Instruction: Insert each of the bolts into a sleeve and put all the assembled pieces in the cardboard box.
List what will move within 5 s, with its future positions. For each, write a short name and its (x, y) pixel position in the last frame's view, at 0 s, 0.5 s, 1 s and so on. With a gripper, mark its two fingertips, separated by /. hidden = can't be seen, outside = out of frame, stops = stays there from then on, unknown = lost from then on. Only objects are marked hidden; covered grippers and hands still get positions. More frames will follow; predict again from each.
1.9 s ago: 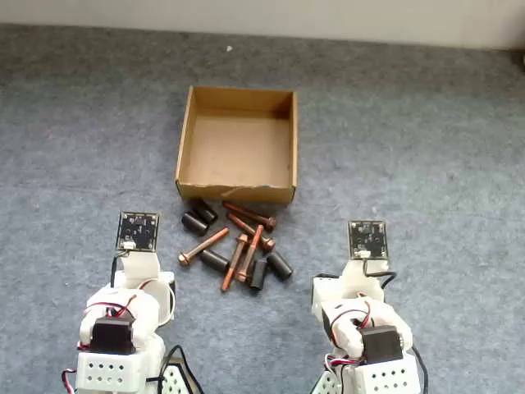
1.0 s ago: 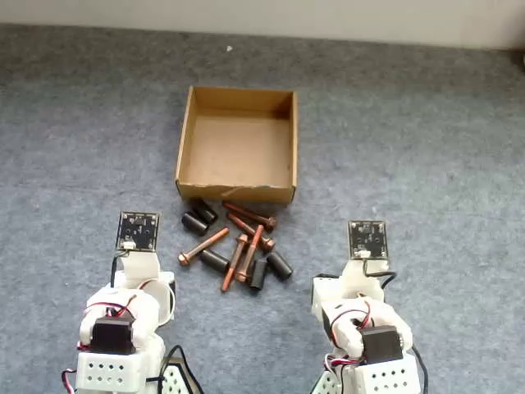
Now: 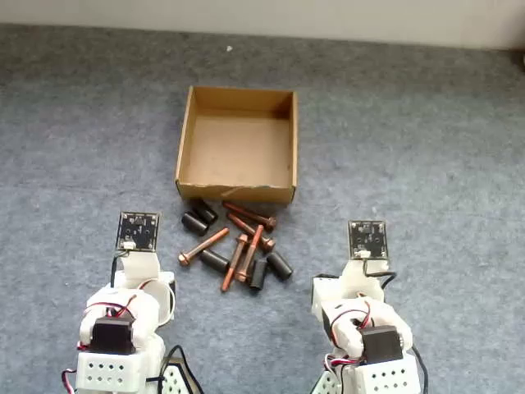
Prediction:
black sleeve: (279, 265) (279, 265) (279, 265) (279, 265) hidden hidden hidden hidden (358, 208) (364, 204) (364, 204)
left gripper: (148, 264)/(154, 265) (148, 264)/(154, 265) (148, 264)/(154, 265) (148, 264)/(154, 265) (148, 264)/(154, 265) (148, 264)/(154, 265) (139, 263)/(146, 264) (123, 250)/(132, 251) (134, 225)/(147, 231) (179, 224)/(200, 236) (212, 243)/(238, 256)
right gripper: (345, 274)/(352, 274) (334, 264)/(342, 262) (336, 243)/(346, 240) (300, 249)/(315, 241) (276, 262)/(296, 248) (270, 268)/(289, 255) (286, 257)/(303, 249) (324, 229)/(341, 228) (349, 211)/(367, 214) (355, 207)/(373, 210) (355, 207)/(373, 210)

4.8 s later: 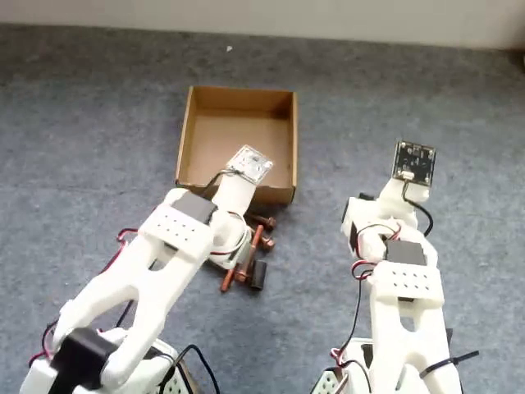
black sleeve: (364, 204) (364, 204) (364, 204) (366, 203) (367, 202) (332, 200) (263, 214) (252, 219) (241, 224) (231, 229) hidden
copper bolt: (235, 262) (235, 262) (226, 258) (229, 235) (235, 209) (213, 186) (186, 185) (196, 190) (205, 195) (214, 200) (235, 211)
left gripper: (210, 240)/(236, 253) (215, 249)/(242, 260) (220, 251)/(234, 258) (223, 227)/(237, 232) (226, 197)/(244, 200) (204, 173)/(226, 181) (168, 172)/(194, 174) (178, 176)/(203, 179) (188, 181)/(212, 184) (199, 185)/(221, 189) (222, 195)/(244, 201)
right gripper: (355, 207)/(373, 210) (355, 207)/(373, 210) (355, 207)/(373, 210) (356, 205)/(375, 208) (357, 202)/(377, 206) (319, 198)/(342, 197) (249, 214)/(273, 205) (239, 222)/(259, 208) (229, 231)/(246, 211) (219, 239)/(232, 214) (231, 227)/(247, 202)

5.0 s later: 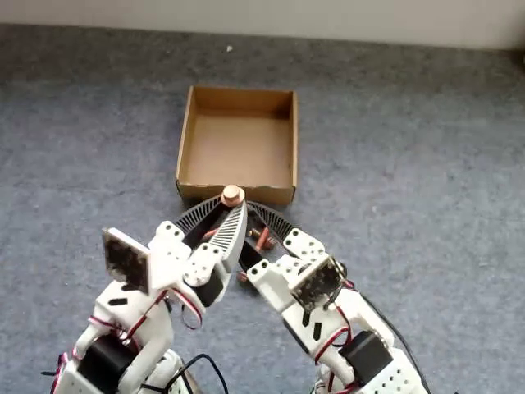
black sleeve: hidden (243, 220) (267, 209) (289, 202) (293, 207) (285, 192) (266, 167) (255, 155) (268, 159) hidden hidden
copper bolt: (235, 211) (242, 216) (269, 207) (290, 201) (294, 206) (287, 191) (267, 167) (256, 156) (268, 159) hidden hidden
left gripper: (222, 195)/(244, 201) (229, 201)/(256, 213) (219, 197)/(249, 210) (165, 181)/(181, 185) (132, 198)/(140, 198) (131, 216)/(139, 216) stops
right gripper: (231, 227)/(247, 202) (234, 226)/(253, 199) (258, 210)/(280, 191) (277, 201)/(300, 189) (280, 204)/(303, 194) (272, 189)/(297, 179) (254, 167)/(276, 158) (246, 158)/(264, 150) (261, 165)/(279, 156) (263, 171)/(287, 162) (263, 190)/(288, 181)

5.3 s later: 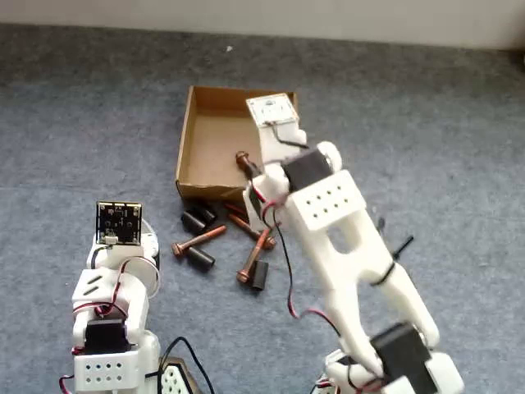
black sleeve: (253, 171) (247, 179) stops
copper bolt: (253, 172) (245, 178) stops
black sleeve: (259, 276) (259, 276) hidden hidden hidden hidden hidden (277, 244) (314, 226) (318, 221) (318, 221)
copper bolt: (254, 254) (254, 254) hidden hidden hidden hidden (239, 249) (233, 246) stops
left gripper: (130, 216)/(139, 216) (130, 216)/(139, 216) (130, 216)/(139, 216) (130, 216)/(139, 216) (130, 216)/(139, 216) (130, 216)/(139, 216) (130, 216)/(139, 216) (130, 216)/(139, 216) (129, 214)/(137, 214) (144, 210)/(152, 212) (167, 221)/(176, 225)
right gripper: (261, 210)/(286, 204) (251, 255)/(276, 250) (246, 275)/(271, 270) (246, 279)/(269, 274) (247, 278)/(268, 272) (248, 276)/(267, 269) (249, 273)/(266, 266) (269, 251)/(286, 245) (305, 230)/(323, 228) (309, 225)/(327, 224) (309, 225)/(327, 224)

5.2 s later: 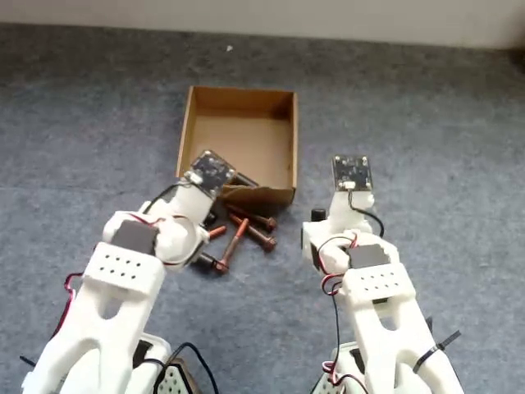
black sleeve: (318, 221) (339, 216) (365, 207) stops
copper bolt: (233, 245) (233, 245) (233, 245) (230, 247) (217, 253) (203, 231) (178, 248) (173, 257) (164, 276) stops
black sleeve: (200, 258) (200, 258) hidden (200, 258) hidden (182, 252) stops
left gripper: (178, 226)/(187, 231) (210, 229)/(222, 239) (223, 229)/(237, 245) (224, 235)/(240, 247) (222, 237)/(231, 245) (198, 223)/(210, 223) (166, 247)/(174, 237) (166, 256)/(197, 217) (155, 249)/(199, 199) (121, 217)/(148, 217) (130, 231)/(154, 256)
right gripper: (309, 225)/(327, 224) (330, 219)/(348, 221) (355, 209)/(373, 213) stops

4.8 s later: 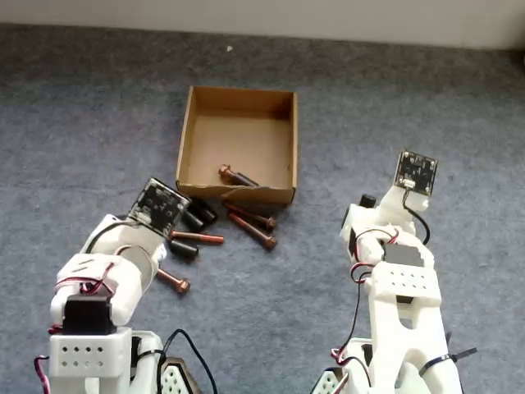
black sleeve: (365, 207) (365, 207) (367, 200) (367, 200) (367, 200) (367, 200) (358, 199) (337, 201) (288, 217) (260, 230) (260, 230)
copper bolt: (164, 276) (164, 276) (164, 276) (166, 275) hidden hidden hidden (187, 173) (206, 165) (226, 186) (241, 195)
left gripper: (126, 222)/(154, 243) (137, 246)/(154, 277) (158, 259)/(163, 294) (168, 264)/(171, 294) (169, 258)/(172, 276) (164, 240)/(169, 251) (165, 198)/(178, 206) (179, 160)/(200, 163) (197, 150)/(221, 153) (216, 168)/(239, 174) (231, 177)/(254, 185)
right gripper: (355, 209)/(373, 213) (355, 209)/(373, 213) (356, 203)/(374, 208) (356, 203)/(374, 208) (356, 203)/(374, 208) (356, 203)/(374, 208) (347, 201)/(366, 206) (324, 202)/(345, 206) (275, 219)/(298, 216) (248, 235)/(270, 225) (248, 235)/(270, 225)

